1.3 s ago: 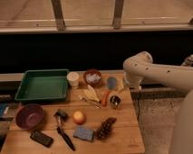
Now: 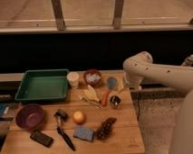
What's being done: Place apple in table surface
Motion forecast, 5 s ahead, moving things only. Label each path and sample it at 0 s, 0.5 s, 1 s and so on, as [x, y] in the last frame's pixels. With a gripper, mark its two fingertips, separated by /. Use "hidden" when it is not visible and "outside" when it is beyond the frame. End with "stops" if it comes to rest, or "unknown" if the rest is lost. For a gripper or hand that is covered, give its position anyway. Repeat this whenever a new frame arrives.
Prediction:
robot's right gripper: [119, 91]/[134, 88] [119, 91]/[134, 88] [115, 93]/[130, 88] [94, 102]/[108, 93] [89, 107]/[102, 96] [87, 108]/[100, 97] [70, 116]/[80, 101] [68, 121]/[77, 106] [71, 120]/[80, 106] [74, 120]/[84, 107] [75, 122]/[83, 111]

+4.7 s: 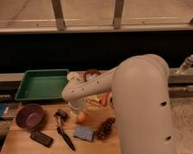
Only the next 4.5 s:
red-yellow apple: [80, 117] [79, 117] [78, 117] [76, 109] [75, 100] [75, 94] [76, 104] [77, 112] [78, 113] [78, 114]
robot's right gripper: [74, 121]/[84, 108] [76, 121]/[81, 113] [77, 118]/[78, 117] [76, 109]/[76, 108] [75, 94]/[76, 93] [75, 93]/[76, 92] [76, 104]/[77, 103] [76, 111]/[77, 111] [75, 115]/[81, 110] [71, 120]/[84, 106]

